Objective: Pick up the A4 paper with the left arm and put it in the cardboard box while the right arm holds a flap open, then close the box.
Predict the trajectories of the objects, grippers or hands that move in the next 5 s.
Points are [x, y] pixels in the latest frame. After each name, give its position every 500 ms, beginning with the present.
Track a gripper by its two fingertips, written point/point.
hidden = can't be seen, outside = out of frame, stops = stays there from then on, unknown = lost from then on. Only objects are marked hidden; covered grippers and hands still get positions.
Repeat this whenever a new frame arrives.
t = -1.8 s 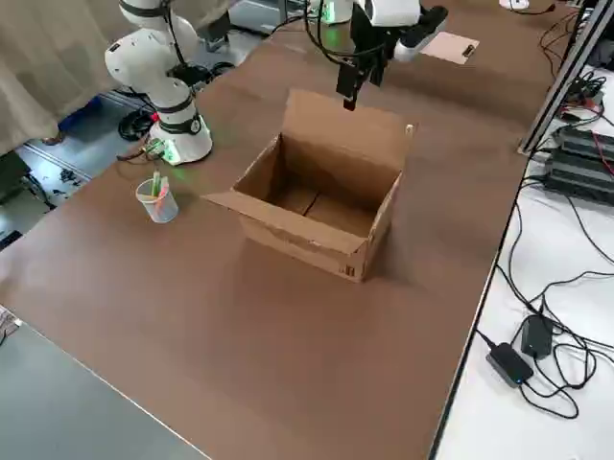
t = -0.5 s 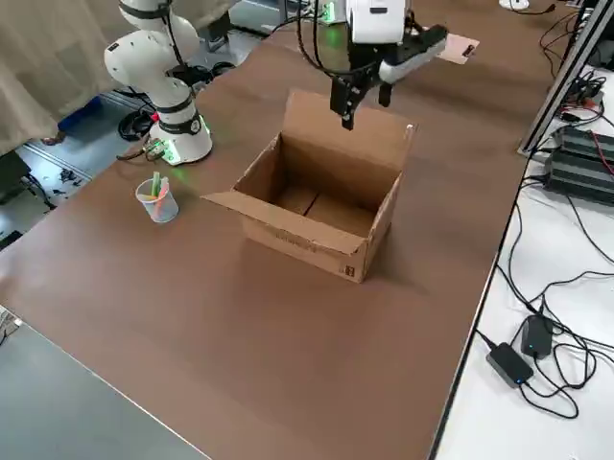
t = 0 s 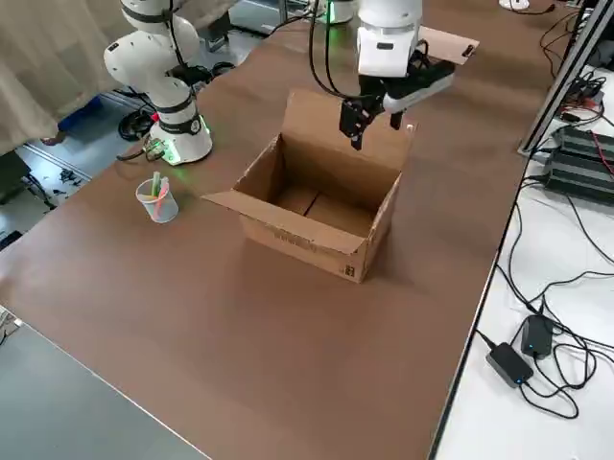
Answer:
robot's left gripper: outside outside [512, 12]/[491, 7] [493, 39]/[474, 30] [482, 54]/[464, 46] [479, 53]/[461, 46] [476, 54]/[458, 46] [475, 53]/[461, 47] [473, 52]/[465, 49] stops
robot's right gripper: [358, 145]/[393, 127] [361, 156]/[398, 140] [371, 164]/[391, 140] [393, 181]/[386, 149] [403, 187]/[369, 167] [402, 213]/[363, 202] [397, 234]/[359, 223] [398, 243]/[362, 231] [390, 246]/[367, 237] [384, 245]/[372, 240] [379, 243]/[377, 242]

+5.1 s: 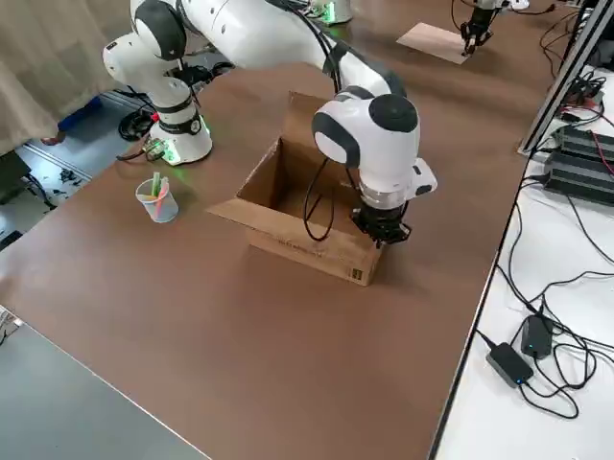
cardboard box: [322, 194] [330, 179] [339, 164] [349, 141] [362, 110] [374, 88] [385, 66] [387, 70] [388, 74] stops
white A4 paper: [438, 43] [442, 39] [446, 36] [449, 29] [450, 22] hidden hidden hidden hidden hidden hidden
robot's left gripper: [472, 51]/[466, 49] [472, 51]/[466, 49] [477, 47]/[471, 45] [483, 34]/[477, 32] [486, 27]/[480, 25] [496, 16]/[490, 13] outside outside outside outside outside
robot's right gripper: [379, 243]/[377, 242] [378, 238]/[376, 238] [378, 221]/[377, 220] [390, 188]/[388, 187] [404, 151]/[403, 150] [416, 118]/[414, 117] [425, 95]/[424, 94] [424, 99]/[422, 98] [424, 105]/[423, 104] stops

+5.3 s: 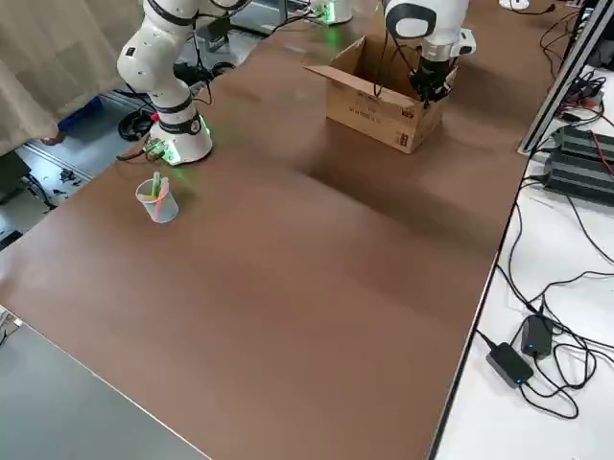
robot's left gripper: outside outside outside outside outside outside outside outside outside [449, 3]/[440, 2] [453, 8]/[443, 7]
robot's right gripper: [427, 106]/[423, 104] [434, 106]/[421, 101] [443, 96]/[418, 83] [445, 74]/[420, 56] [428, 74]/[413, 48] [412, 87]/[413, 57] [406, 91]/[412, 60] [401, 93]/[414, 63] [390, 95]/[417, 71] [388, 87]/[421, 69] [375, 77]/[410, 61]

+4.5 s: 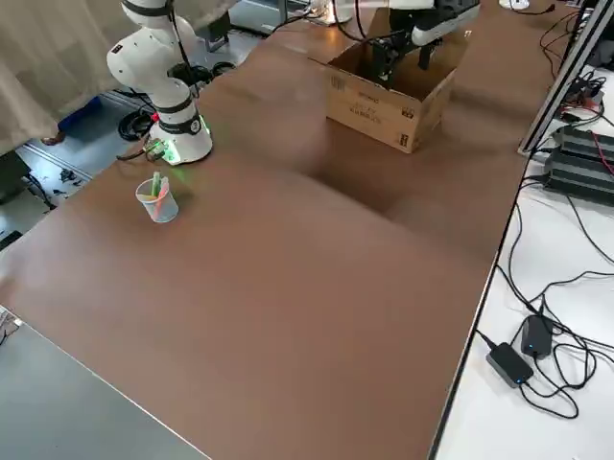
white A4 paper: [390, 13] [392, 12] [395, 11] [396, 14] [397, 17] [398, 21] [399, 25] [401, 30] [399, 35] [396, 41] [394, 46]
robot's left gripper: [449, 3]/[440, 2] [453, 8]/[443, 7] [454, 15]/[444, 14] [457, 19]/[447, 19] [458, 19]/[448, 19] [458, 23]/[448, 23] [452, 29]/[442, 28] [451, 32]/[441, 32] [449, 35]/[439, 35] [446, 40]/[436, 39] [442, 46]/[433, 45]
robot's right gripper: [388, 87]/[421, 69] [375, 77]/[410, 61] [363, 70]/[401, 56] [367, 80]/[407, 64] [367, 81]/[406, 66] [371, 79]/[407, 62] [373, 83]/[402, 62] [372, 90]/[396, 67] [364, 99]/[390, 76] [360, 115]/[384, 90] [371, 107]/[392, 83]

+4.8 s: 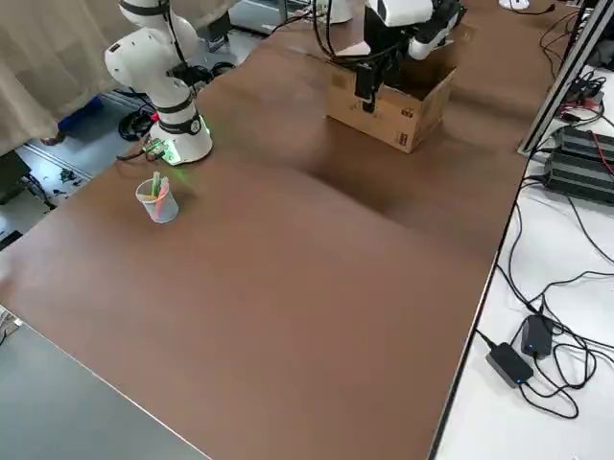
white A4 paper: [394, 45] [394, 49] [394, 52] [395, 56] [396, 59] [396, 62] hidden hidden hidden hidden hidden
robot's left gripper: [443, 45]/[433, 44] [440, 48]/[431, 47] [439, 52]/[430, 51] [439, 56]/[430, 55] [437, 62]/[428, 60] [434, 66]/[425, 65] [431, 71]/[423, 69] [429, 75]/[421, 73] [432, 75]/[418, 72] [437, 72]/[415, 67] [440, 41]/[417, 34]

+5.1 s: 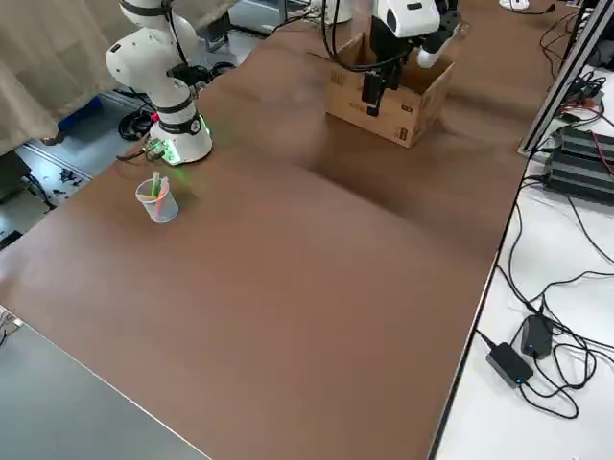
robot's left gripper: [441, 32]/[417, 25] [451, 1]/outside outside outside outside [442, 11]/[442, 10] [431, 25]/[431, 25] [429, 26]/[429, 26] [418, 39]/[418, 39] [415, 45]/[415, 45] [412, 53]/[412, 53]
robot's right gripper: [373, 113]/[391, 89] [377, 108]/[395, 83] [377, 108]/[397, 77] [372, 130]/[390, 100] [364, 133]/[379, 105] [364, 119]/[371, 107] [361, 110]/[363, 107] [356, 100]/[356, 100] [365, 82]/[365, 82] [374, 75]/[374, 75] [382, 68]/[382, 68]

